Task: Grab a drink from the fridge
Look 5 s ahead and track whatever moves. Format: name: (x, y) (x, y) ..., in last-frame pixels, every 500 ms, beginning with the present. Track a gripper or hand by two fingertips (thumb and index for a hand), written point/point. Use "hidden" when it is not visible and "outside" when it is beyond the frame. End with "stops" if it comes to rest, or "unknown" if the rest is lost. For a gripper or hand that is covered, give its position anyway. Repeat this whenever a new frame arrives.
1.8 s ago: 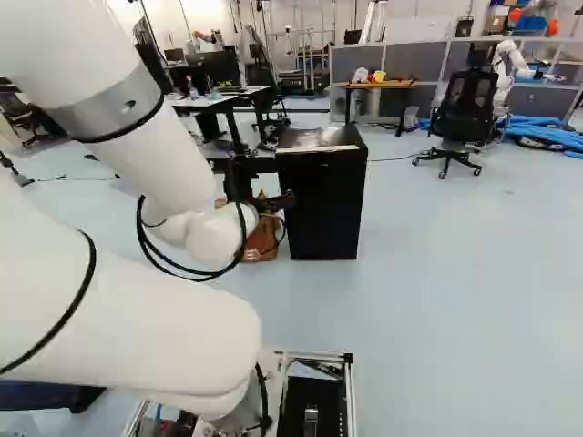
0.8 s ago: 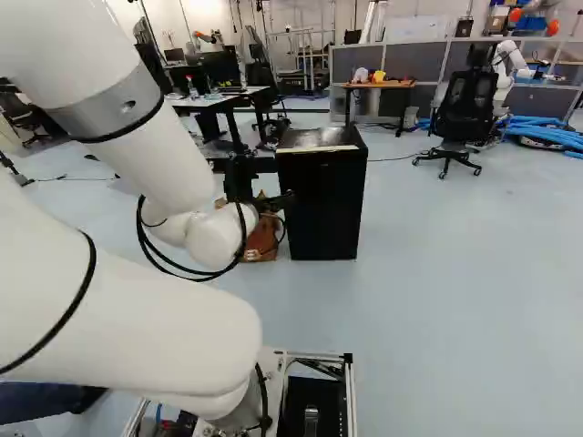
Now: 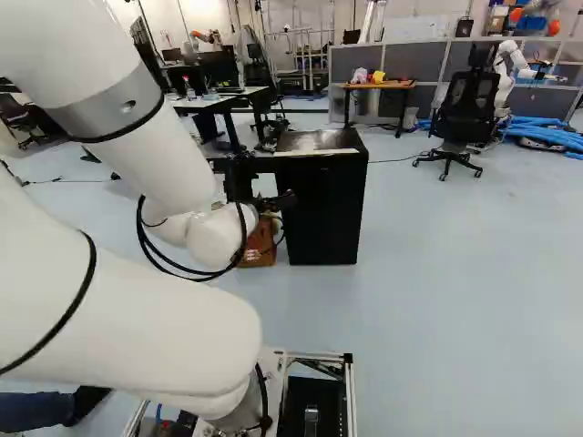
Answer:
black mini fridge door: (321, 210) (321, 214) (322, 218) (325, 222) (340, 227) (344, 231) (345, 233) stops

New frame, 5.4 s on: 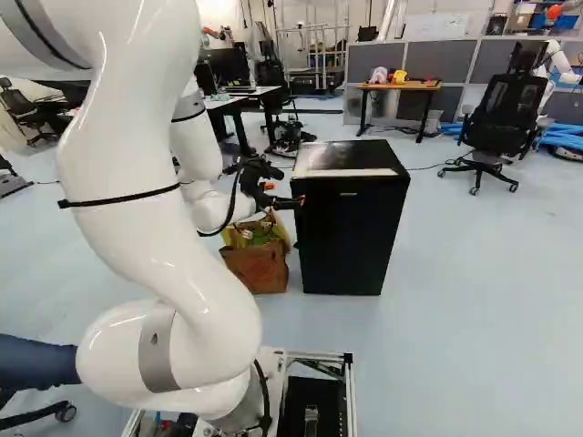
black mini fridge door: (347, 236) (347, 236) (347, 236) (347, 236) (347, 236) (347, 236) (347, 239) (347, 242) (348, 246) (349, 250) (351, 255)
silver game controller: hidden (3, 377) (15, 366) (16, 367) (15, 366) (14, 366) (14, 366) stops
robot gripper: (303, 198)/(274, 186) (305, 199)/(278, 186) (307, 195)/(281, 181) (310, 194)/(285, 178) (313, 196)/(289, 178) (316, 199)/(293, 178) (318, 204)/(299, 183) (320, 212)/(301, 188) (323, 222)/(304, 194) (325, 233)/(309, 202) (326, 245)/(314, 210)
human hand: outside (0, 361)/(21, 375) (8, 356)/(36, 361) (6, 359)/(37, 362) (4, 358)/(37, 362) (3, 358)/(37, 362) (2, 357)/(36, 362) stops

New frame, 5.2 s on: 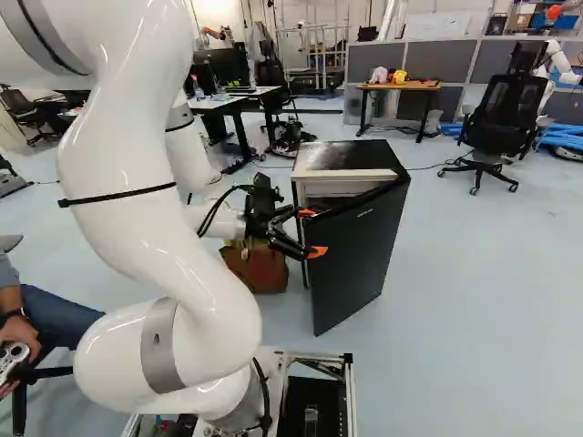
black mini fridge door: (352, 257) (356, 260) (361, 264) (365, 267) (371, 269) (379, 272) (389, 273) (399, 275) (409, 276) (416, 276) (423, 276)
robot gripper: (327, 249)/(316, 214) (330, 259)/(324, 221) (332, 269)/(332, 228) (335, 275)/(343, 231) (342, 280)/(355, 235) (351, 280)/(372, 236) (366, 280)/(392, 238) (381, 281)/(413, 241) (396, 281)/(434, 243) (419, 277)/(454, 236) (442, 272)/(474, 229)

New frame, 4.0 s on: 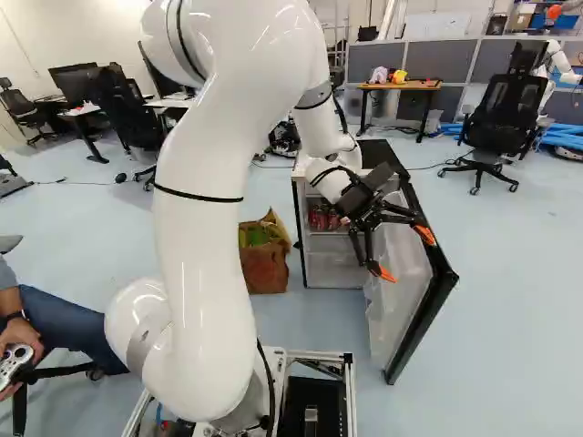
black mini fridge door: (409, 276) (416, 276) (423, 276) stops
silver game controller: (13, 366) (12, 365) (10, 364) (9, 365) (9, 366) (5, 373) (16, 385) (20, 404) (29, 414) (37, 417) (39, 418)
robot gripper: (396, 281)/(434, 243) (419, 277)/(454, 236) (442, 272)/(474, 229) (457, 263)/(475, 218) (466, 251)/(464, 203) (466, 236)/(446, 190) (456, 220)/(425, 181) (442, 208)/(407, 178) (421, 204)/(384, 178) (398, 201)/(360, 183) (373, 202)/(332, 190)
human hand: (1, 358)/(35, 362) (1, 356)/(33, 362) (0, 354)/(32, 362) (0, 353)/(31, 363) (0, 352)/(30, 364) (0, 356)/(27, 371) (4, 379)/(42, 379) (5, 395)/(45, 394) (16, 407)/(53, 404) (23, 413)/(57, 407) (26, 414)/(57, 407)

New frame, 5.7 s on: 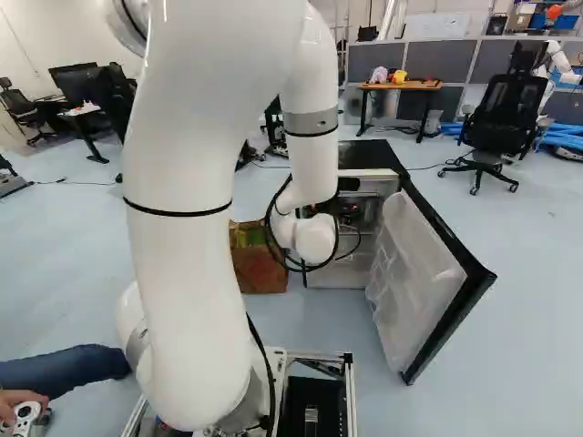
robot gripper: (356, 208)/(314, 202) (351, 212)/(311, 209) (350, 215)/(311, 213) (350, 217)/(313, 215) (351, 218)/(315, 217) (352, 220)/(317, 218) stops
human hand: (12, 422)/(44, 408) (5, 428)/(35, 420) (9, 427)/(37, 422) stops

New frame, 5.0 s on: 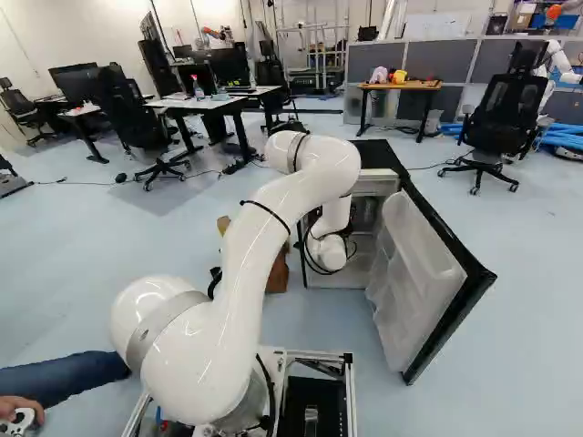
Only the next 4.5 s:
human hand: (14, 419)/(40, 422) (19, 416)/(39, 422) (15, 416)/(39, 422) (14, 421)/(39, 422) (11, 427)/(39, 422) (12, 427)/(39, 422) (13, 427)/(39, 422) (11, 425)/(39, 422) (10, 427)/(39, 422) (4, 429)/(38, 423)

